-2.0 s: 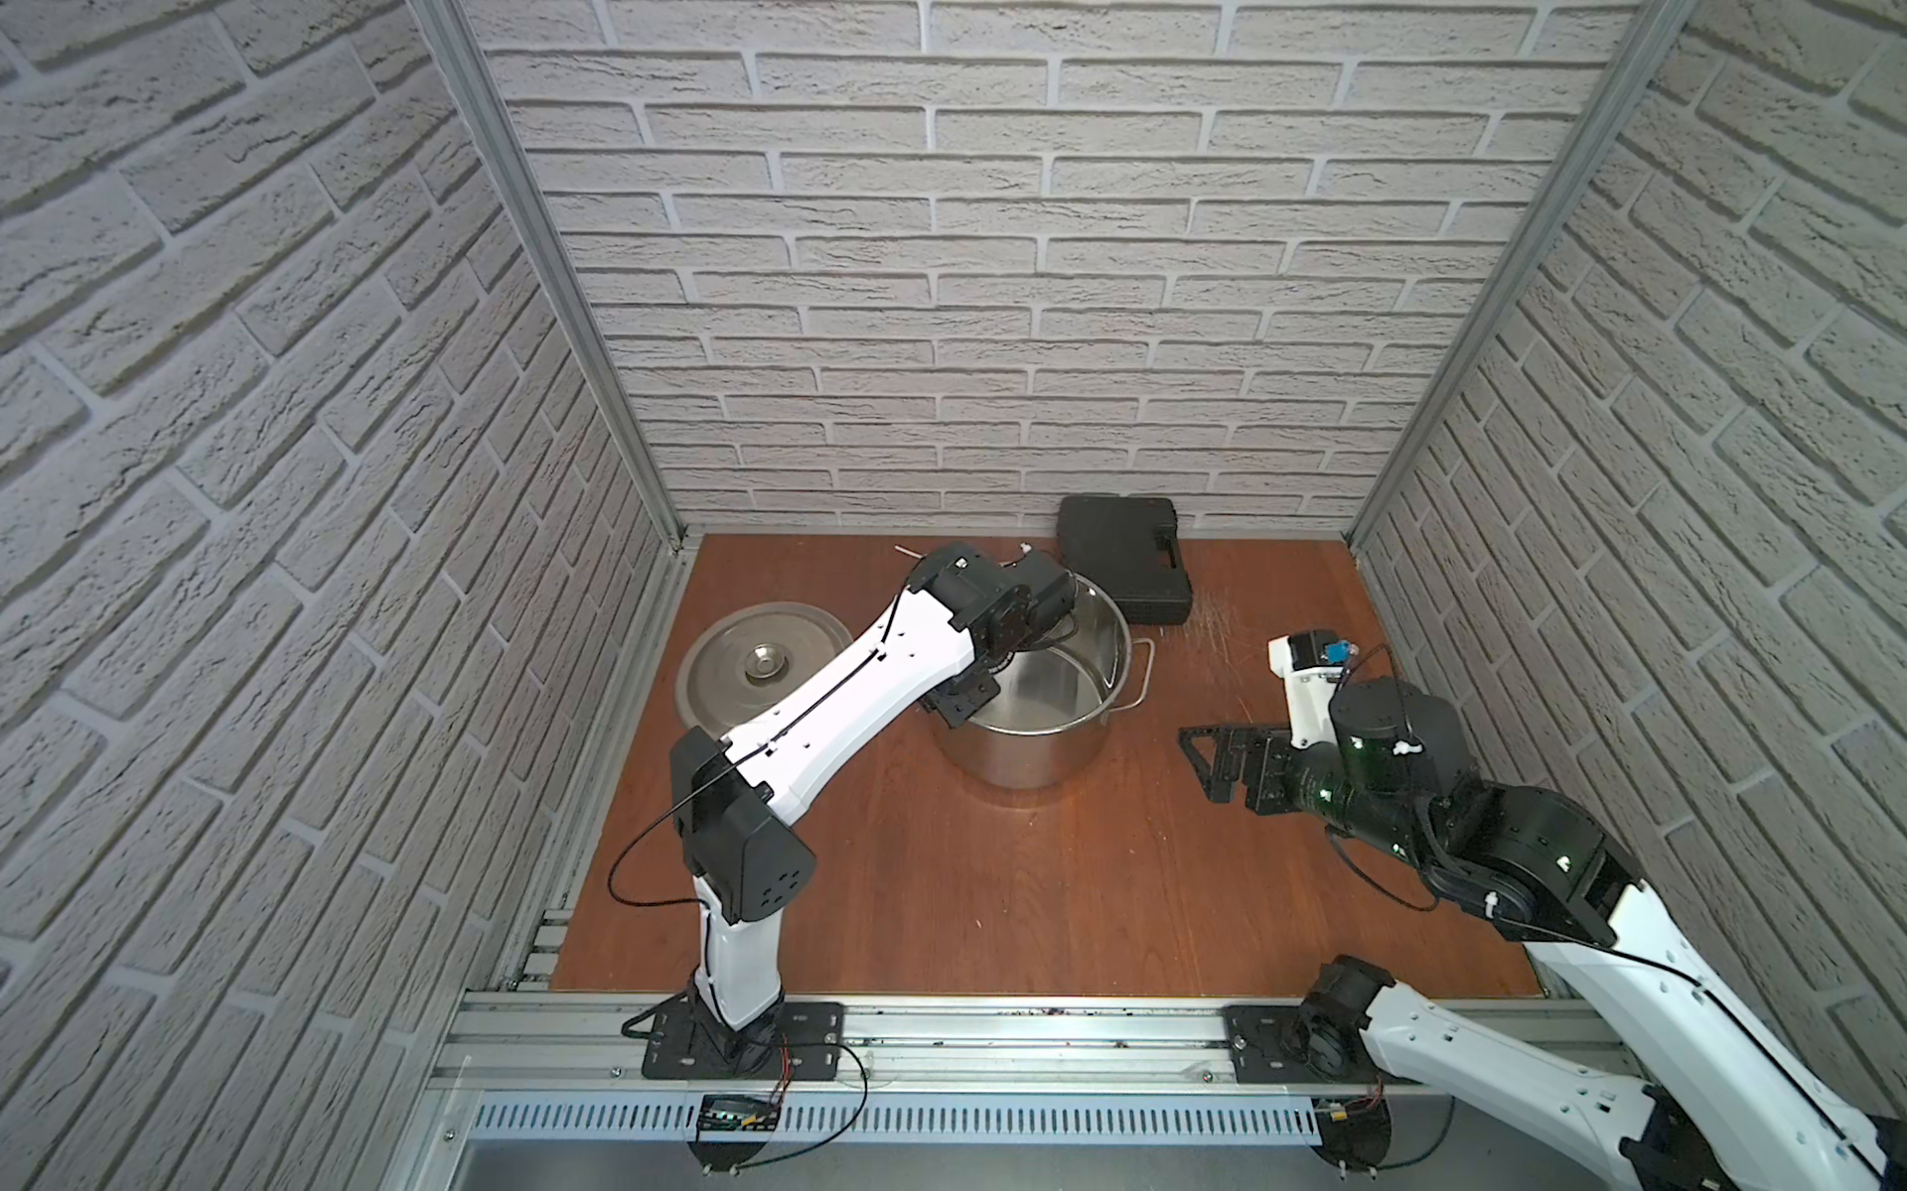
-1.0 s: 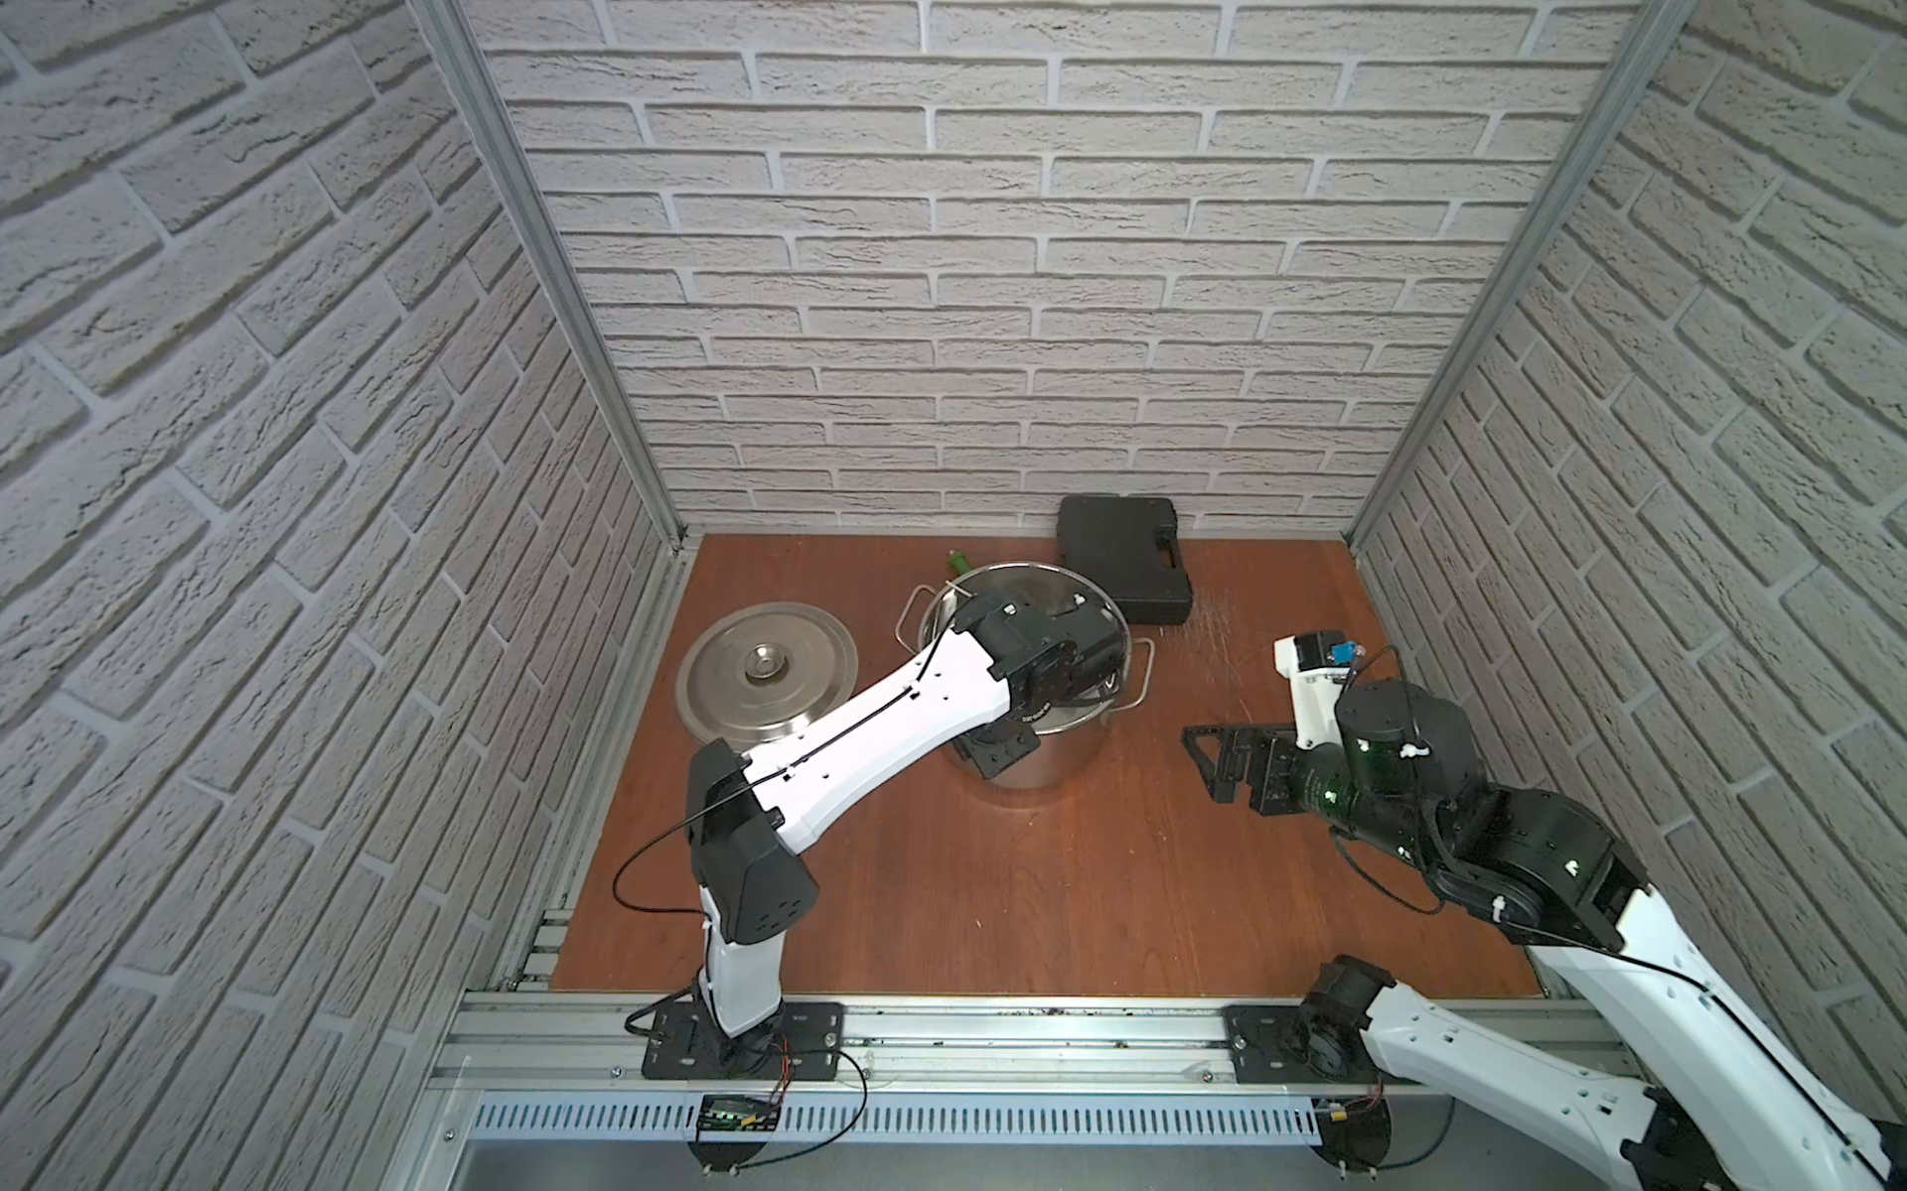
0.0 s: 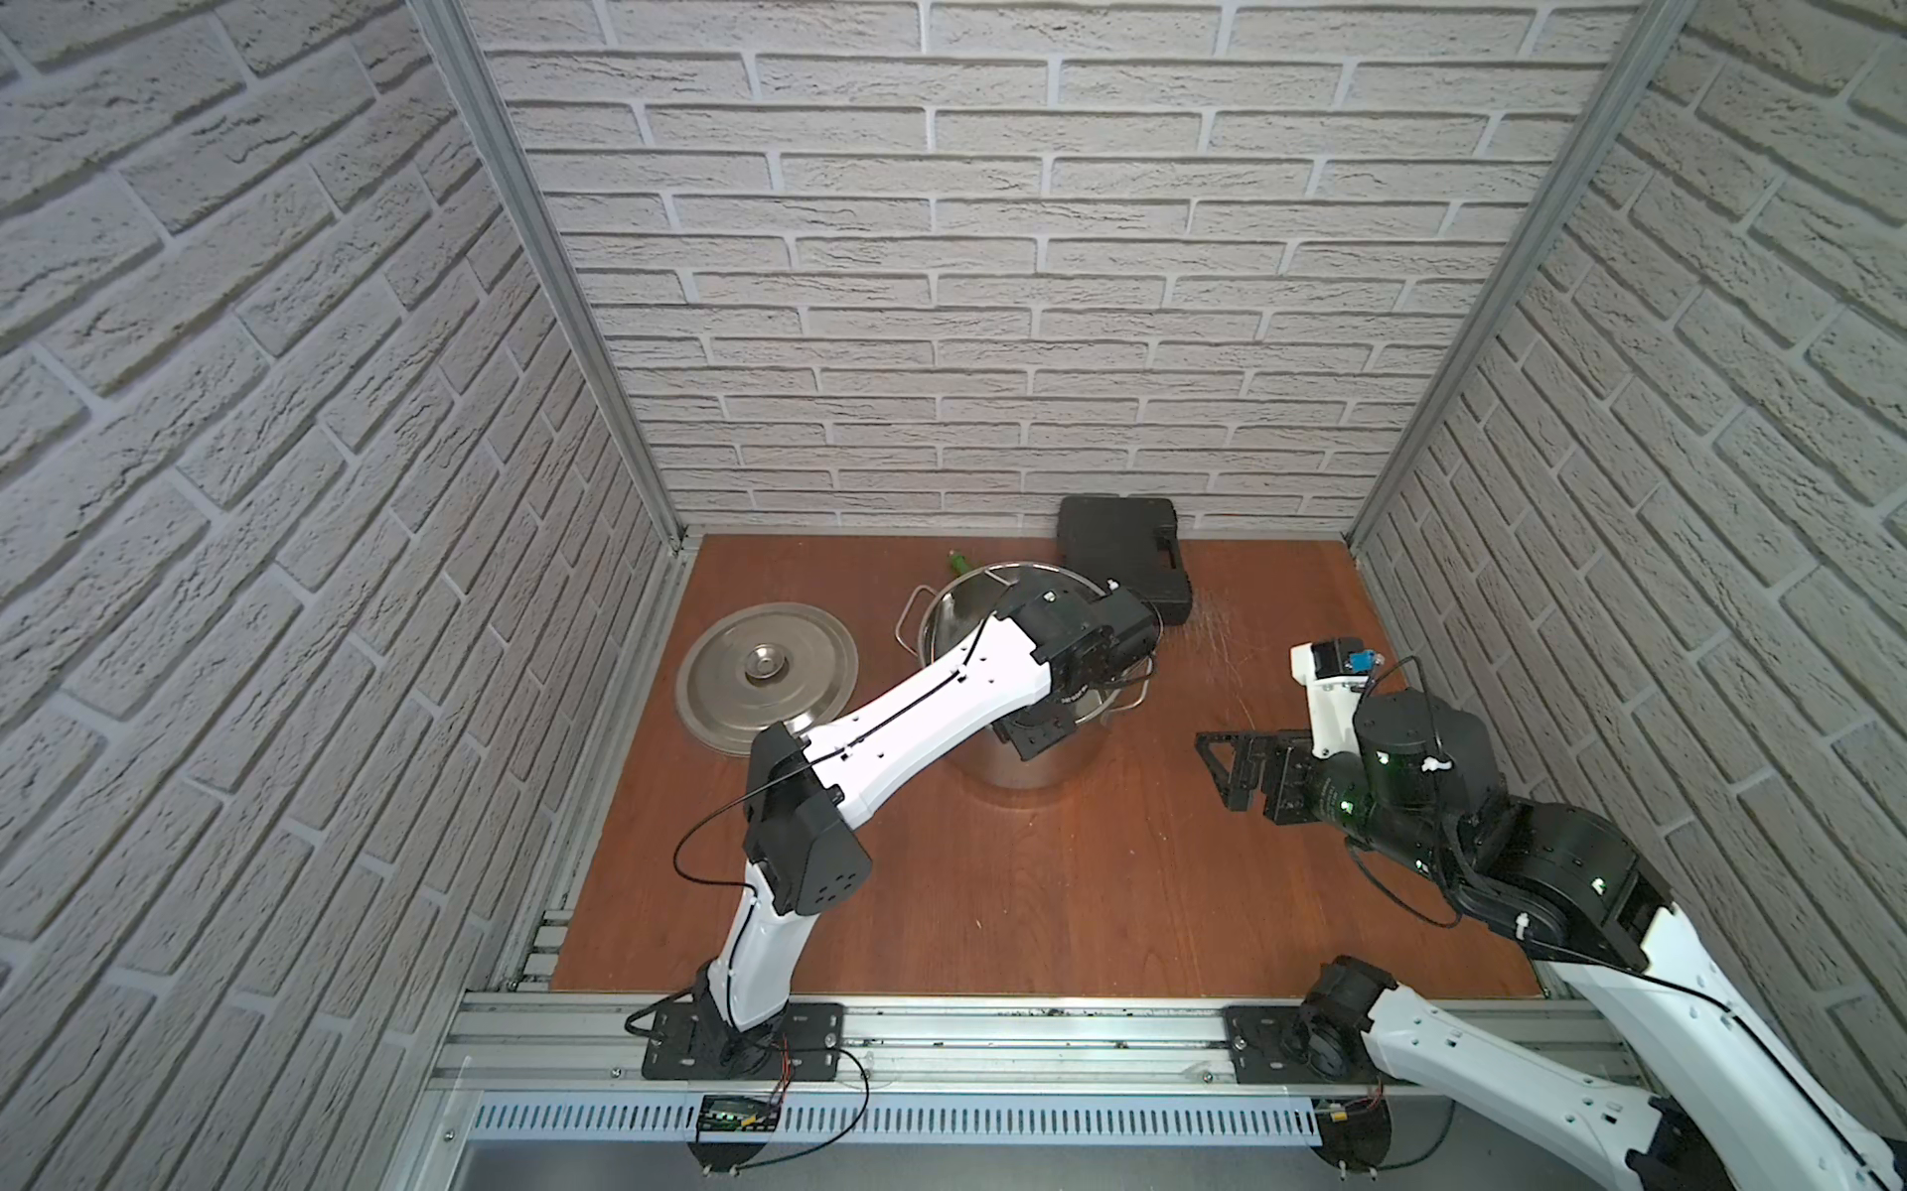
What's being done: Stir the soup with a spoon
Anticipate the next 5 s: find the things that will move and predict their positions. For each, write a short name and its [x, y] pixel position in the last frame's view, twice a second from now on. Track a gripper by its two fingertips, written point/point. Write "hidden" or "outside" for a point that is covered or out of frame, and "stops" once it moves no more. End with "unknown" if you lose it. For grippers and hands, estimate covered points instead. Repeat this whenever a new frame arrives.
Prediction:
robot's left gripper: [996, 718]/[1000, 724] [932, 718]/[936, 724] [955, 678]/[960, 684] [995, 731]/[999, 737] [924, 716]/[929, 722] [976, 680]/[981, 685] [980, 734]/[984, 740] [938, 688]/[943, 693] [1002, 710]/[1006, 716] [967, 722]/[971, 728] [952, 681]/[957, 686]
robot's right gripper: [1198, 738]/[1277, 737] [1174, 730]/[1250, 728] [1180, 733]/[1256, 731] [1143, 757]/[1212, 738] [1115, 774]/[1175, 747] [1134, 767]/[1195, 743] [1124, 765]/[1186, 742] [1119, 766]/[1182, 743] [1143, 774]/[1207, 751] stops

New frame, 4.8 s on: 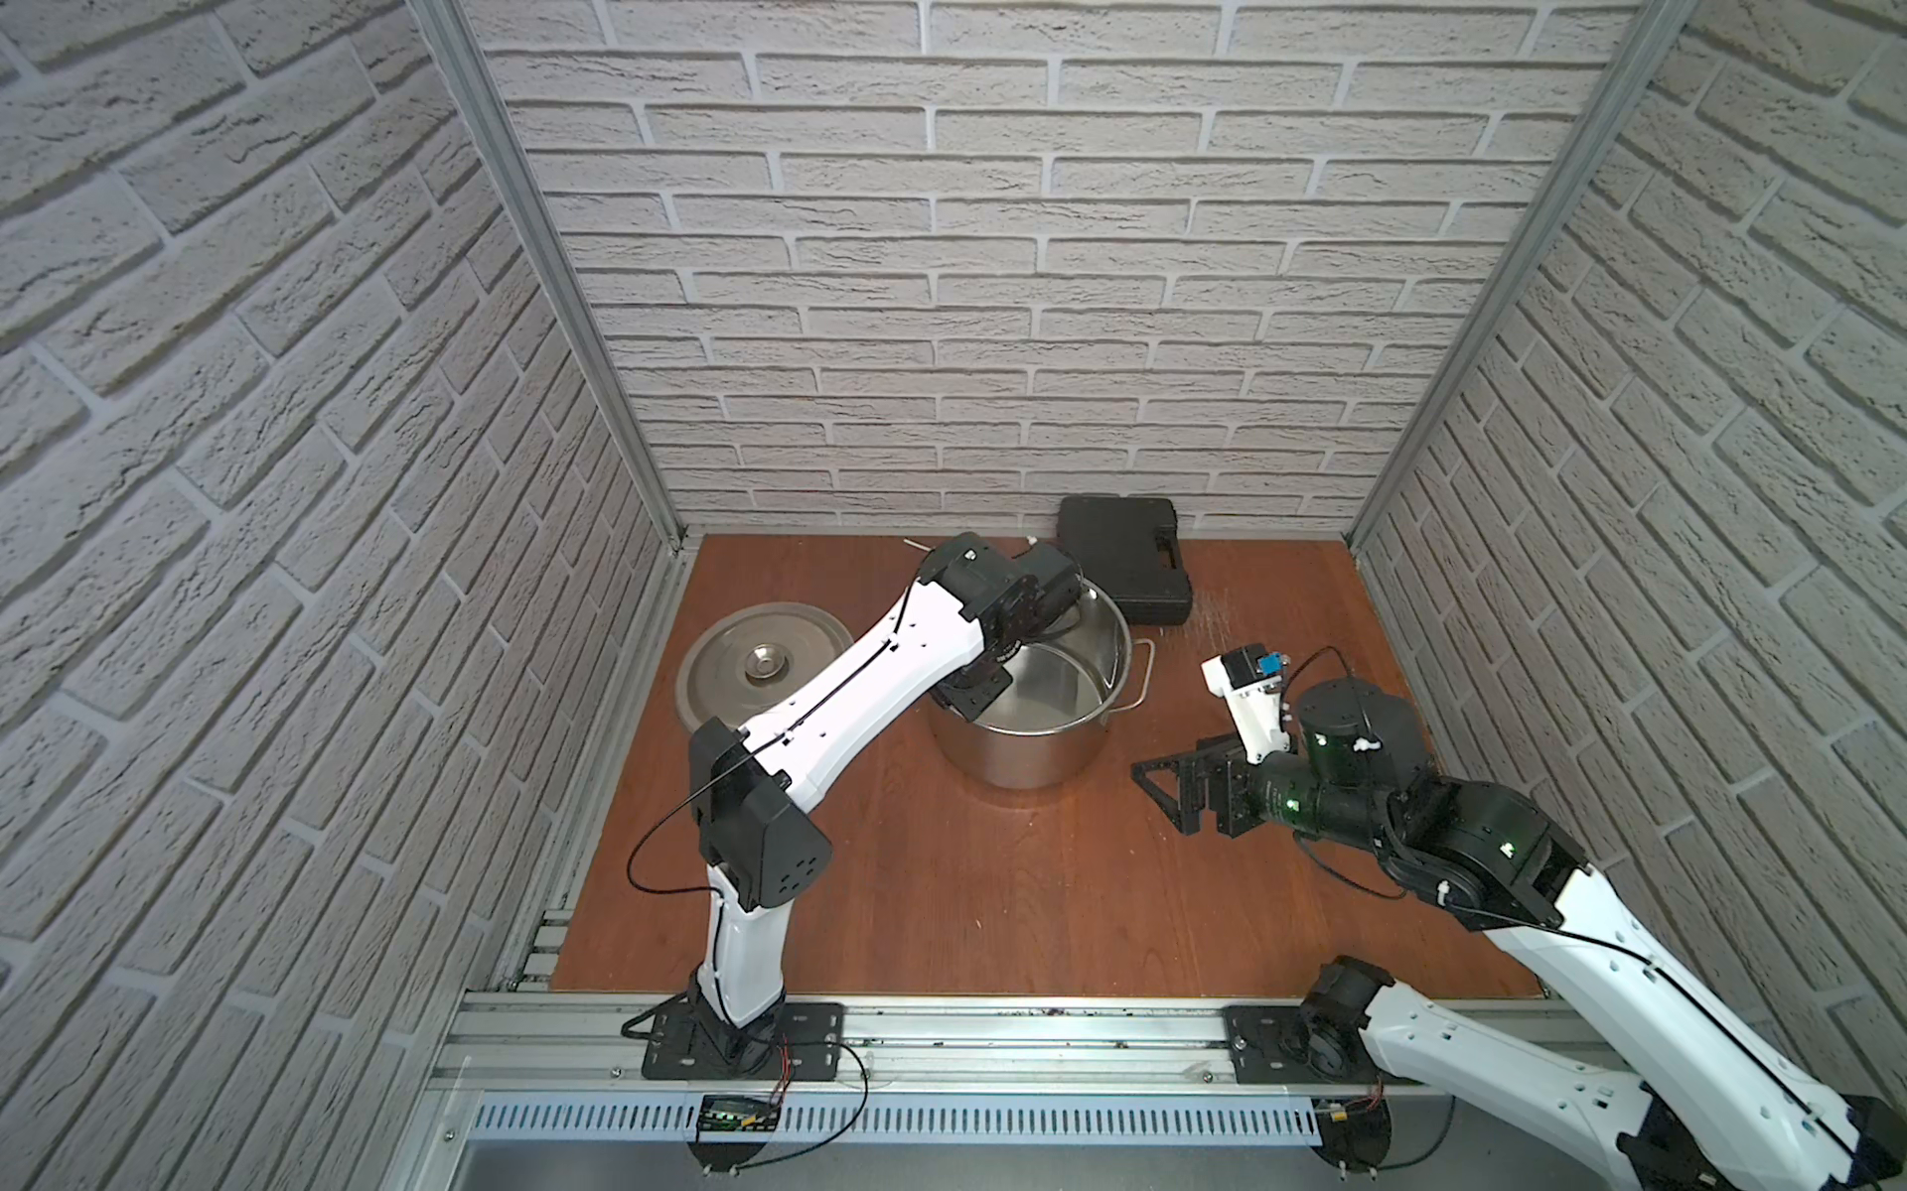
beige ladle spoon: [995, 598] hidden hidden hidden hidden hidden hidden [1257, 679] [1267, 711] [1231, 723] [1209, 732]
robot's left gripper: [932, 687]/[937, 692] [996, 701]/[1001, 707] [959, 733]/[964, 739] [937, 683]/[942, 688] [998, 737]/[1003, 742] [954, 716]/[960, 722] [892, 720]/[900, 724] [1129, 783]/[1136, 788] [1226, 833]/[1232, 835] [1182, 826]/[1233, 824] [1138, 856]/[1211, 884]
robot's right gripper: [1134, 771]/[1197, 748] [1144, 773]/[1208, 752] [1136, 772]/[1199, 753] [1141, 775]/[1203, 756] [1156, 781]/[1221, 761] [1148, 776]/[1211, 756] [1180, 765]/[1242, 741] [1307, 686]/[1348, 648] [1328, 709]/[1363, 679] [1347, 742]/[1378, 716] [1303, 715]/[1364, 697]

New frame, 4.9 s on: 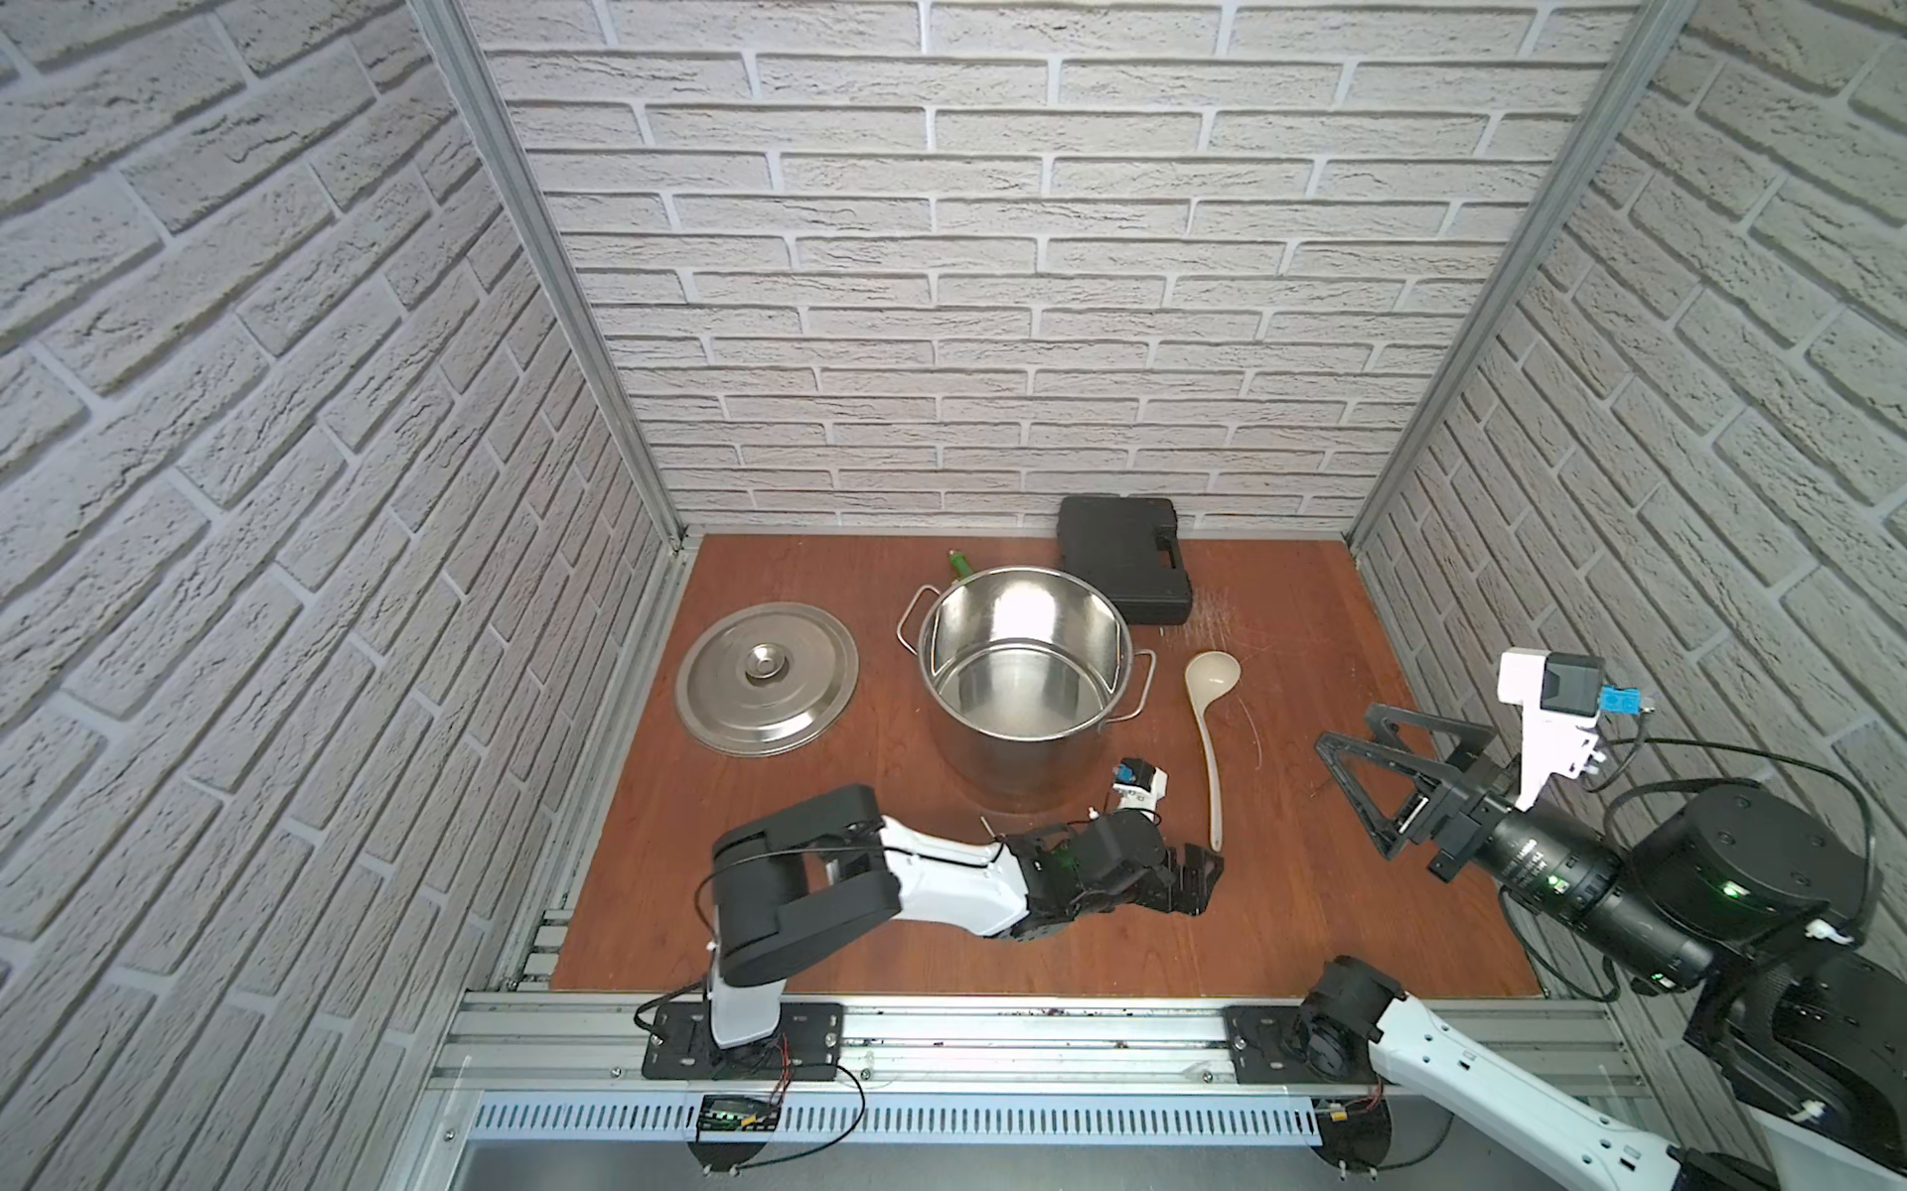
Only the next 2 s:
robot's left gripper: [1151, 852]/[1220, 867] [899, 727]/[989, 746] [682, 770]/[765, 757] [726, 717]/[799, 712] [741, 696]/[813, 697]
robot's right gripper: [1315, 734]/[1362, 708] [1208, 683]/[1300, 671] [1222, 724]/[1300, 718] [1204, 703]/[1275, 699] [1206, 690]/[1276, 686]

